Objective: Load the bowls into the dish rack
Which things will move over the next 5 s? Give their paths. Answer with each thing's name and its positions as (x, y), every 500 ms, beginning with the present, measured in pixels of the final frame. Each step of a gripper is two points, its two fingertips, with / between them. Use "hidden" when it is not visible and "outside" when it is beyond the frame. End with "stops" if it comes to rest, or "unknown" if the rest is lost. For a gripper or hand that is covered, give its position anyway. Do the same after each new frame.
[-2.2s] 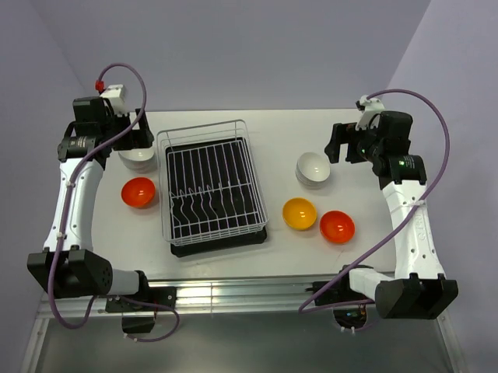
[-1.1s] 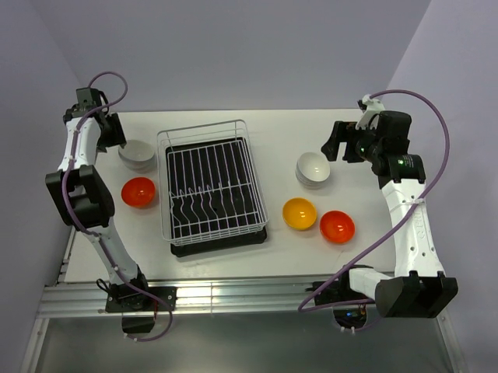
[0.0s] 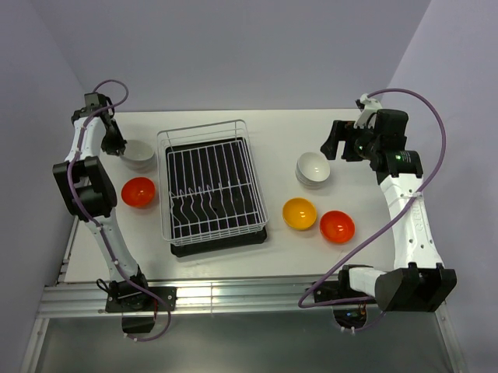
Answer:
white bowl: (137, 153) (135, 141) (136, 111) (177, 118) (188, 119) (188, 122) (188, 124) (187, 125) (186, 129) (191, 129) (184, 148)
robot's left gripper: (120, 155)/(123, 153) (121, 150)/(121, 149) (120, 110)/(120, 110) (171, 122)/(172, 122) (182, 121)/(182, 121) (183, 125)/(183, 125) (183, 127)/(183, 127) (181, 130)/(182, 129) (169, 139)/(176, 128) (134, 140)/(145, 127) (128, 139)/(141, 128)
robot's right gripper: (322, 148)/(346, 147) (323, 143)/(347, 142) (301, 107)/(319, 107) (225, 95)/(239, 99) (194, 113)/(208, 119) (186, 121)/(201, 126) (184, 124)/(200, 129) (183, 124)/(198, 129) (181, 126)/(198, 130) (181, 128)/(202, 129) (168, 152)/(189, 147)

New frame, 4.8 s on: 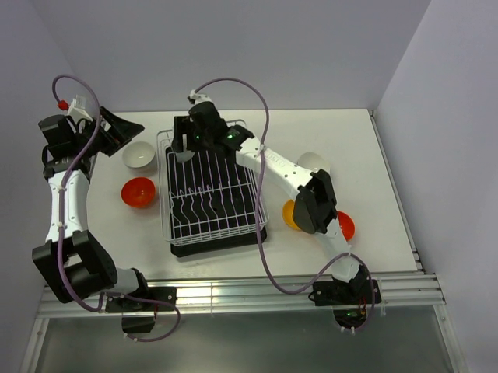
white bowl: (184, 145) (183, 151) (183, 155) (183, 158) (184, 159) (180, 160) stops
white bowl: (138, 157) (138, 157) (138, 157) (138, 157) (138, 157) (138, 157) (138, 157) (138, 157) (138, 157) (136, 151) (133, 137)
robot's left gripper: (130, 139)/(142, 127) (128, 142)/(141, 130) (126, 143)/(140, 132) (126, 144)/(140, 134) (126, 145)/(141, 135) (125, 147)/(140, 137) (112, 149)/(128, 138) (111, 163)/(125, 154) (121, 164)/(130, 159) (125, 162)/(126, 162) (114, 132)/(114, 131)
robot's right gripper: (174, 144)/(195, 142) (170, 157)/(190, 151) (170, 155)/(190, 147) (172, 162)/(191, 153) (171, 165)/(191, 154) (162, 171)/(184, 158) (166, 154)/(190, 142) (193, 126)/(217, 119) (199, 130)/(222, 125) (200, 130)/(222, 126) (200, 146)/(215, 145)

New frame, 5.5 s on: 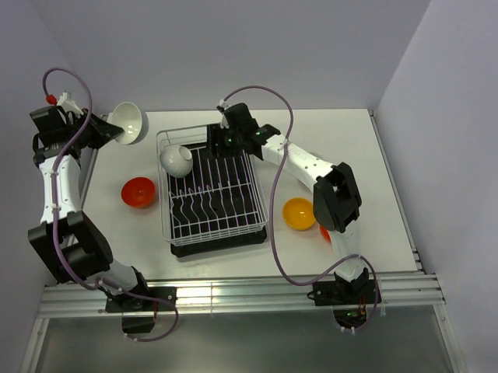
white bowl: (129, 123) (161, 123) (192, 123) (202, 124) (202, 127) (208, 130) (208, 139) (204, 152) (205, 154) (202, 153) (199, 154)
robot's left gripper: (122, 130)/(122, 129) (162, 129)/(163, 129) (186, 126)/(186, 126) (198, 128)/(198, 128) (198, 131)/(199, 131) (192, 136)/(199, 129) (147, 136)/(157, 122) (138, 135)/(148, 122) stops
robot's right gripper: (204, 157)/(220, 155) (207, 147)/(226, 145) (210, 129)/(226, 131) (198, 131)/(216, 134) (198, 131)/(215, 135) (200, 133)/(217, 137) (203, 142)/(223, 140) (195, 159)/(214, 152) (197, 158)/(216, 150) (193, 158)/(212, 149) (191, 160)/(211, 150)

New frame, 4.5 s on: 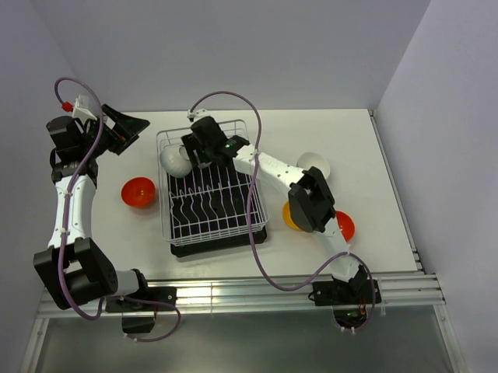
white bowl: (313, 169) (313, 169) (313, 169) (313, 169) (313, 169) (313, 169) (313, 169) (313, 169) (312, 173) (315, 171) (313, 143)
robot's left gripper: (137, 135)/(147, 122) (137, 135)/(147, 122) (138, 137)/(148, 123) (137, 137)/(148, 124) (167, 123)/(187, 120) (269, 139)/(288, 147) (285, 157)/(302, 164) (293, 163)/(305, 168) (299, 164)/(301, 164) (301, 163)/(301, 163) (304, 135)/(304, 135)
robot's right gripper: (193, 158)/(212, 149) (191, 160)/(211, 150) (186, 166)/(207, 154) (185, 151)/(207, 140) (268, 119)/(292, 116) (351, 139)/(376, 147) (356, 155)/(380, 163) (356, 160)/(380, 168) (359, 160)/(383, 168) (358, 159)/(382, 168) (347, 139)/(366, 149)

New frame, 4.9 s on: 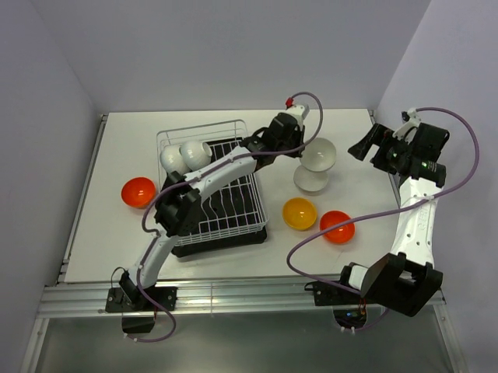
white bowl: (318, 155) (296, 109) (279, 115) (276, 111) (276, 113) (276, 114) (266, 110) (230, 133) (224, 146) (222, 151) (219, 152)
robot's left gripper: (304, 147)/(304, 147) (282, 106)/(282, 106) (266, 117)/(266, 117) (264, 112)/(264, 112) (264, 114)/(264, 114) (264, 116)/(264, 116) (232, 105)/(244, 96) (155, 95)/(169, 81) (140, 115)/(153, 101) (140, 123)/(152, 108) (139, 123)/(151, 108)
robot's right gripper: (350, 149)/(372, 159) (332, 115)/(342, 125) (292, 107)/(300, 120) (278, 113)/(289, 128) (278, 112)/(290, 126) (276, 112)/(287, 123) (269, 109)/(283, 117) (222, 134)/(242, 130) (210, 152)/(229, 143) (213, 156)/(232, 146) (209, 156)/(227, 146)

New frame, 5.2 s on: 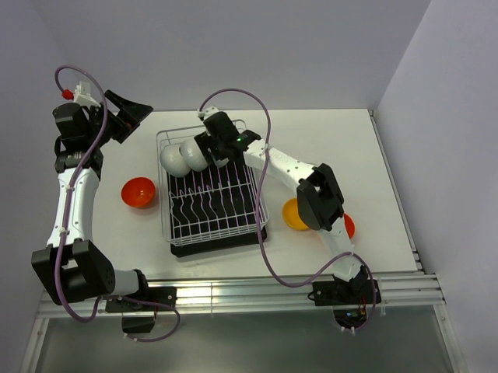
white bowl: hidden hidden hidden (310, 178) (310, 178) (310, 178) (304, 171) (289, 155) (275, 144) (264, 152) (259, 154)
robot's left gripper: (138, 123)/(151, 108) (138, 123)/(151, 108) (136, 120)/(149, 106) (139, 117)/(157, 108) (180, 117)/(204, 119) (183, 114)/(207, 118) (187, 115)/(210, 119) (206, 118)/(228, 126) (232, 127)/(255, 137) (242, 145)/(261, 155) (246, 145)/(248, 146)
robot's right gripper: (209, 157)/(227, 146) (203, 161)/(224, 148) (202, 150)/(225, 137) (267, 121)/(293, 117) (313, 153)/(337, 154) (315, 176)/(334, 176) (318, 183)/(321, 183) (325, 158)/(327, 158) (286, 144)/(288, 144) (276, 150)/(278, 149) (272, 151)/(277, 150)

